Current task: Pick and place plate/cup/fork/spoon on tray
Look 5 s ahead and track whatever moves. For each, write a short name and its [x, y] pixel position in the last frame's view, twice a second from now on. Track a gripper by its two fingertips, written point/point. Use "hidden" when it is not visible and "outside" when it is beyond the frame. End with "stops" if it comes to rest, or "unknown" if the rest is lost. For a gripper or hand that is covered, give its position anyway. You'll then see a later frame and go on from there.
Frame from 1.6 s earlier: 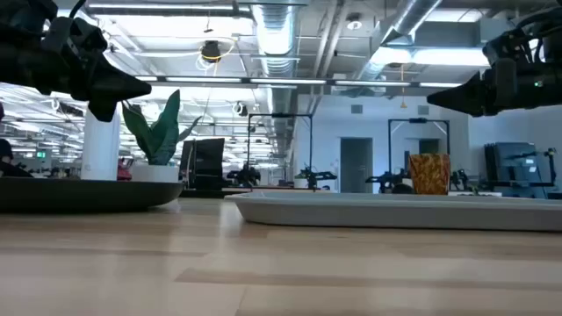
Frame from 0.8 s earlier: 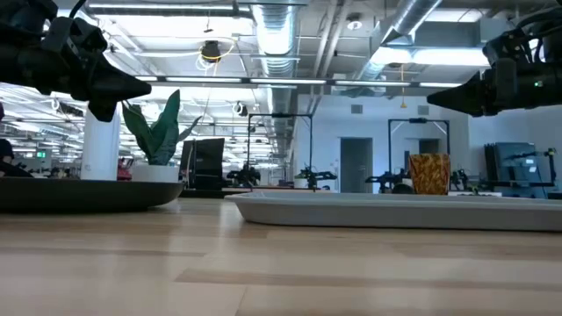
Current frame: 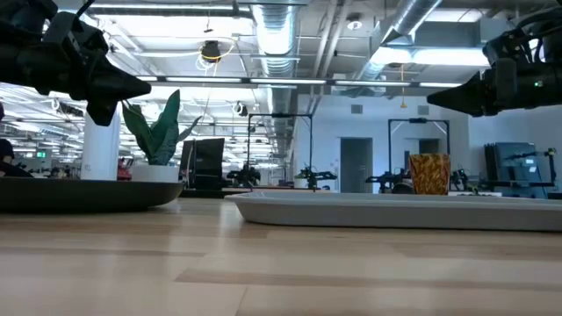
light grey tray: [409, 212] [409, 212] [409, 212] [409, 212] [409, 212] [409, 212] [409, 212] [409, 212] [409, 212] [399, 218] [388, 225]
robot's left gripper: [149, 89]/[149, 89] [148, 61]/[148, 61] [180, 46]/[180, 46] [253, 89]/[253, 89] [282, 126]/[282, 126] [268, 143]/[274, 140] [271, 173]/[271, 173] [261, 189]/[261, 189] [263, 173]/[263, 173] [244, 188]/[254, 188] [238, 203]/[245, 203]

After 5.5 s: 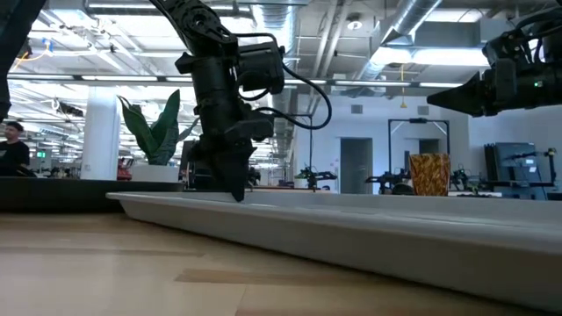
light grey tray: [378, 232] [380, 232] [383, 232] [382, 234] [380, 238] [378, 241] [377, 238] [376, 234] [375, 231] [373, 228] [369, 223]
dark round plate: [77, 195] [77, 195] [78, 195] [81, 195] [87, 194] [93, 193] stops
robot's left gripper: [232, 204]/[235, 204] [238, 203]/[241, 203] [244, 203]/[249, 203] [246, 201]/[249, 202] [246, 201]/[249, 201] [252, 190]/[256, 191] [255, 186]/[258, 186] [253, 187]/[255, 187] [253, 188]/[251, 188] [231, 194]/[226, 195] [222, 195]/[216, 195]
robot's right gripper: [428, 103]/[428, 104] [428, 103]/[428, 104] [428, 101]/[428, 102] [433, 80]/[432, 81] [474, 76]/[474, 76] outside outside outside outside [530, 215]/[530, 215] [475, 208]/[475, 208]

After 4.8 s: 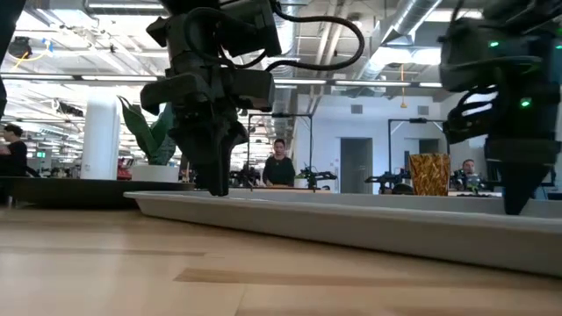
light grey tray: [372, 225] [364, 221] [357, 222] [351, 223] [342, 221] [332, 217] stops
dark round plate: [93, 193] [93, 193] [95, 193] [96, 193] [100, 193] [104, 192] [105, 192] [105, 192] [105, 192] [119, 183] [141, 166]
robot's left gripper: [225, 195]/[219, 195] [211, 195]/[206, 198] [158, 216]/[151, 217] [150, 221]/[141, 219] [159, 215]/[151, 213] [214, 160]/[208, 157] [161, 185]/[153, 186] [152, 125]/[152, 125] [124, 154]/[123, 155] [121, 188]/[117, 195] [111, 189]/[111, 190]
robot's right gripper: [505, 212]/[505, 211] [437, 202]/[437, 202] [495, 183]/[494, 183] outside outside [514, 203]/[514, 203] [481, 195]/[480, 195] [440, 164]/[440, 164] [378, 128]/[378, 128] [377, 134]/[377, 134] [377, 134]/[377, 134]

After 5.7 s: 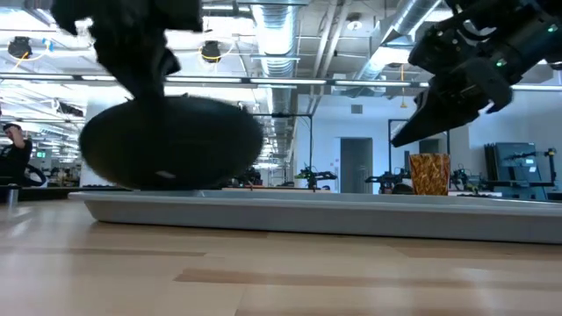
light grey tray: [328, 215] [328, 215] [328, 215] [328, 215] [328, 215] [328, 215] [328, 215] [326, 215] [322, 214] [318, 214] [309, 213]
dark round plate: [171, 144] [262, 143] [305, 162] [316, 166] [318, 181] [319, 191] [319, 191] [317, 191] [312, 191] [308, 191] [299, 191]
robot's left gripper: [167, 122]/[166, 122] [263, 119]/[263, 119] [301, 162]/[301, 162] [319, 154]/[319, 154] [318, 170]/[319, 170] [323, 147]/[323, 146] [308, 76]/[308, 75] [193, 98]/[193, 98] [115, 177]/[115, 177] [113, 194]/[113, 194] [115, 193]/[115, 193]
robot's right gripper: [393, 142]/[393, 142] [408, 115]/[408, 115] [410, 113]/[410, 113] [410, 114]/[410, 114] [410, 114]/[410, 114] [413, 116]/[413, 116] [487, 163]/[487, 163] [504, 194]/[504, 194] [475, 206]/[475, 206] [458, 211]/[458, 211] [435, 196]/[435, 196]

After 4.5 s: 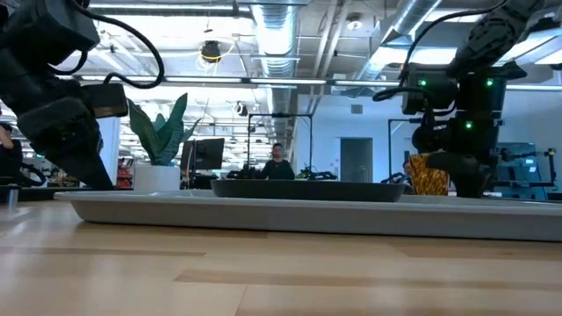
light grey tray: [318, 214] [309, 213] [300, 213] stops
dark round plate: [308, 191] [299, 191] [289, 191] [285, 190] [285, 190] [285, 190] [286, 189] [295, 184] [311, 183] [309, 190] [306, 190]
robot's left gripper: [113, 194]/[113, 194] [115, 193]/[115, 193] [107, 193]/[107, 193] [133, 185]/[133, 185] [130, 185]/[130, 185] [139, 155]/[139, 155] [142, 149]/[142, 149] [144, 148]/[144, 148] stops
robot's right gripper: [458, 211]/[458, 211] [435, 196]/[435, 196] [432, 197]/[433, 197] [439, 199]/[440, 199] [456, 179]/[456, 179] [376, 152]/[381, 156] [368, 183]/[383, 191] [368, 193]/[371, 195] [356, 183]/[358, 184] [359, 182]/[361, 183] [362, 183]/[363, 184]

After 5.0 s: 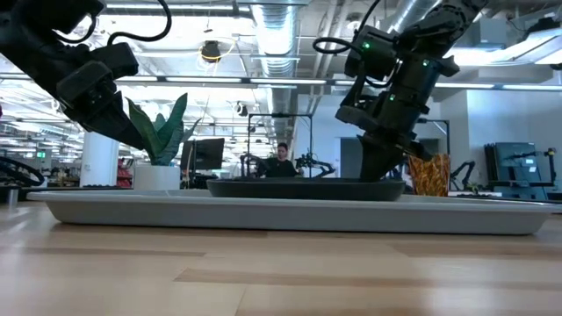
orange-brown patterned cup: [429, 176] [429, 176] [429, 176] [429, 176] [429, 176] [430, 176] [432, 176] [435, 156] [409, 147] [397, 162] [393, 168]
robot's left gripper: [145, 146]/[145, 146] [145, 146]/[145, 146] [145, 146]/[145, 146] [146, 146]/[146, 146] [158, 127]/[158, 127] [172, 107]/[172, 107] [173, 110]/[173, 110] [171, 116]/[171, 116] stops
robot's right gripper: [362, 183]/[363, 184] [366, 186]/[368, 186] [368, 187]/[371, 188] [355, 164]/[363, 167] [402, 126]/[403, 126] [426, 154]/[435, 148] [430, 162]/[436, 158] [433, 148]/[433, 148] [402, 122]/[402, 122] [392, 148]/[392, 149] [389, 150]/[389, 151]

